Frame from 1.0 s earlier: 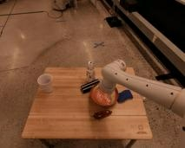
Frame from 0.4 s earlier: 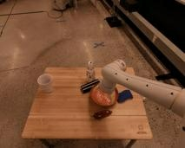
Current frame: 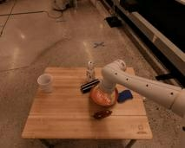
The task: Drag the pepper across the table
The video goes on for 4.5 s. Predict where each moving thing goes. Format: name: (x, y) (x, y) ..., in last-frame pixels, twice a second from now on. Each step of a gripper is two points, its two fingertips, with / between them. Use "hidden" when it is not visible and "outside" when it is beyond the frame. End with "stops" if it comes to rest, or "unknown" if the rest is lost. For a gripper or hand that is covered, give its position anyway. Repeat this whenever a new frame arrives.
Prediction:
dark red pepper: (103, 114) (103, 114) (103, 114) (103, 114) (103, 114) (103, 114) (103, 114) (102, 115) (98, 118) (94, 123)
robot's right gripper: (109, 101)/(93, 90) (109, 101)/(93, 90) (109, 101)/(93, 90) (109, 104)/(92, 94) (106, 112)/(89, 101) (105, 118)/(88, 106) (105, 119)/(89, 107) (100, 117)/(94, 112) (95, 119)/(94, 118) (90, 128)/(89, 127)

